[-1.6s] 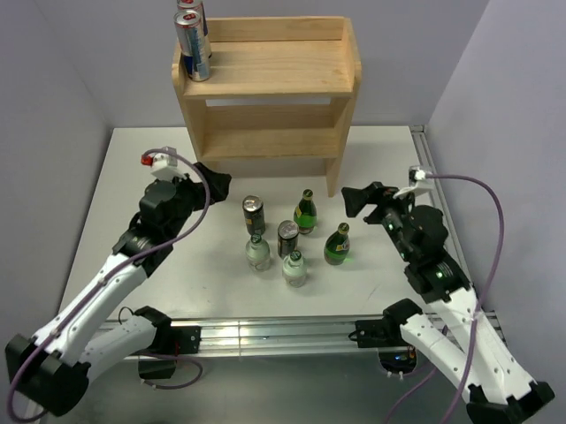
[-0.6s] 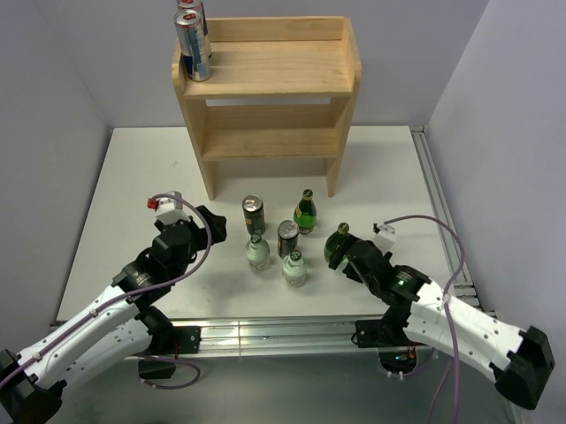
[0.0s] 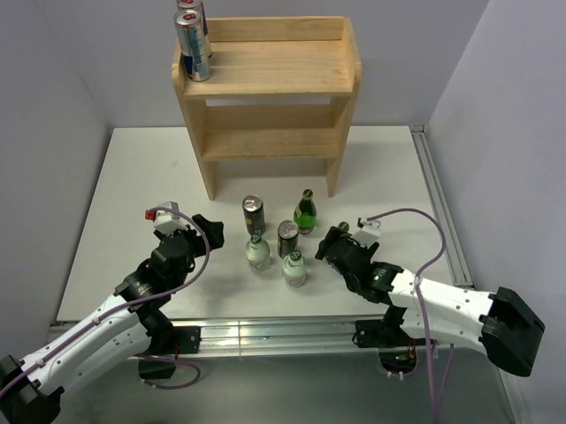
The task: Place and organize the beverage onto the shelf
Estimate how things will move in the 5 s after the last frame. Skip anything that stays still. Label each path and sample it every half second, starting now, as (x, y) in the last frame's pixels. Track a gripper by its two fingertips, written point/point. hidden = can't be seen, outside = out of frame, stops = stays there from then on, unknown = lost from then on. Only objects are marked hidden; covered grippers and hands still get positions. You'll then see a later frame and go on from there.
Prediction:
green glass bottle: (337, 246) (335, 242) (333, 238) (331, 238) (329, 240) (326, 242) (337, 198) (348, 152) (339, 72) (313, 53) (327, 48)
clear glass bottle: (294, 269) (293, 269) (292, 269) (288, 270) (283, 270) stops
robot's right gripper: (322, 243)/(348, 253) (322, 236)/(349, 246) (323, 231)/(349, 242) (323, 228)/(346, 237) (321, 237)/(345, 245) (323, 236)/(347, 246) (334, 227)/(360, 237) (329, 155)/(363, 156) (318, 54)/(357, 53) (297, 65)/(330, 62) (314, 56)/(347, 56)

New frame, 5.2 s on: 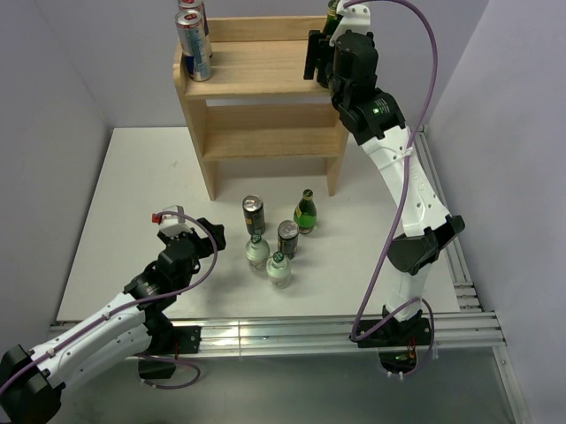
green glass bottle: (329, 47) (329, 47) (330, 47) (338, 52) (341, 50) (341, 44) stops
robot's right gripper: (313, 55)/(345, 56) (311, 51)/(345, 53) (310, 48)/(349, 51) (323, 66)/(362, 70) (330, 69)/(368, 74) (326, 56)/(362, 61) (323, 59)/(361, 63) (316, 78)/(353, 79) (331, 130)/(367, 131) (312, 230)/(337, 227) (304, 231)/(329, 230)

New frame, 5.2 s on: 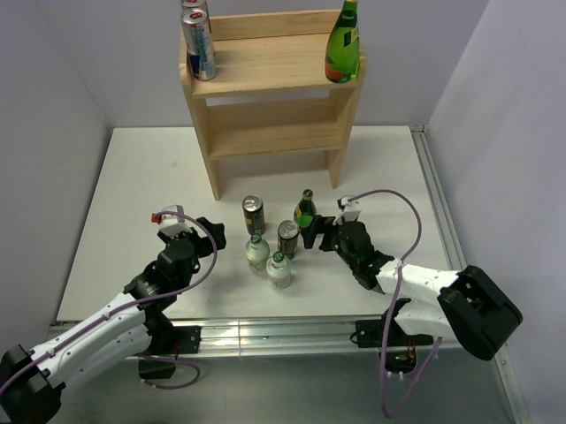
green glass bottle: (305, 214) (305, 214) (305, 213) (305, 209) (305, 200) (305, 115) (288, 74) (282, 64) (286, 53) (289, 48) (289, 46)
robot's right gripper: (302, 229)/(327, 228) (294, 213)/(319, 212) (290, 210)/(316, 210) (293, 205)/(314, 205) (292, 201)/(315, 198) (286, 104)/(316, 102) (261, 74)/(293, 69) (260, 61)/(292, 56) (265, 44)/(298, 42) (271, 43)/(302, 43) (270, 35)/(307, 37)

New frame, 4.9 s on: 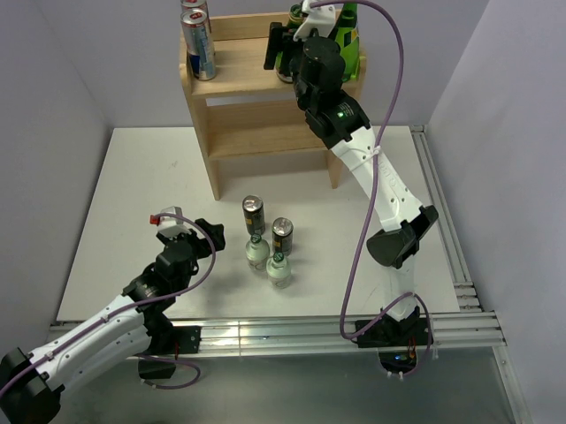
robot's right gripper: (271, 40)/(306, 41) (269, 30)/(307, 33) (266, 39)/(304, 42) (268, 57)/(305, 59) (274, 63)/(312, 63) (275, 133)/(312, 128) (279, 253)/(307, 244) (276, 288)/(303, 278) (268, 277)/(295, 268) (261, 275)/(288, 266) (261, 268)/(287, 259)

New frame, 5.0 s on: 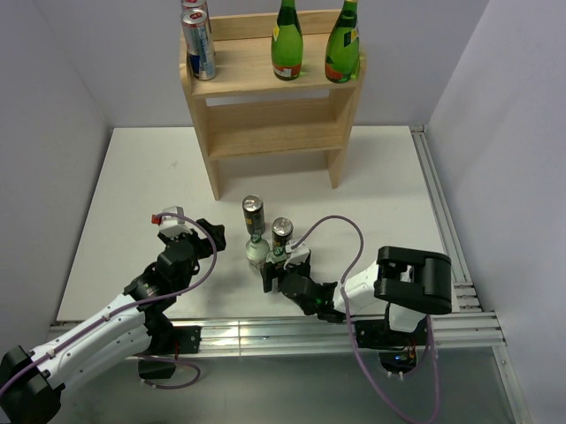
clear glass bottle: (279, 265) (285, 262) (304, 254) (307, 199) (309, 145) (315, 128) (318, 120) stops
robot's right gripper: (261, 268)/(287, 259) (267, 264)/(289, 257) (285, 259)/(308, 253) (293, 196)/(319, 194) (293, 149)/(318, 148) (302, 133)/(326, 133) (306, 128)/(330, 128) (308, 122)/(332, 124) (307, 116)/(336, 121) (306, 115)/(337, 121) (306, 108)/(338, 113)

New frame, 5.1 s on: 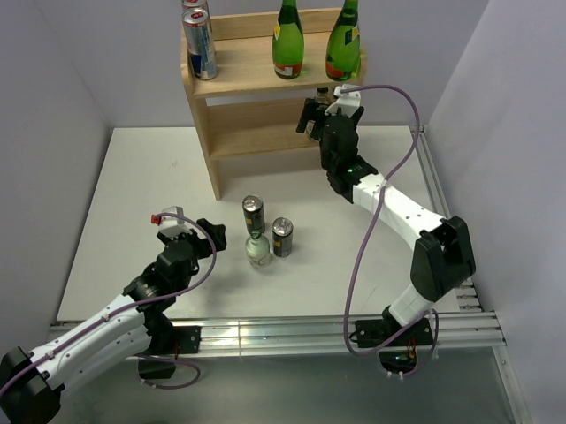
black and yellow can: (282, 237) (282, 237) (282, 237) (282, 237) (282, 237) (284, 236) (288, 216) (251, 137) (226, 145) (222, 123) (224, 121)
robot's left gripper: (196, 232)/(222, 225) (196, 232)/(222, 225) (196, 232)/(222, 225) (196, 232)/(222, 225) (196, 232)/(222, 225) (196, 232)/(222, 225) (196, 232)/(222, 225) (190, 231)/(216, 223) (179, 234)/(204, 222) stops
robot's right gripper: (306, 109)/(338, 114) (305, 147)/(337, 147) (291, 242)/(317, 233) (284, 248)/(309, 240) (270, 241)/(295, 233) (269, 235)/(287, 230) (279, 222)/(299, 218) (230, 131)/(255, 125) (214, 144)/(235, 136) (209, 124)/(231, 117) (213, 119)/(234, 114)

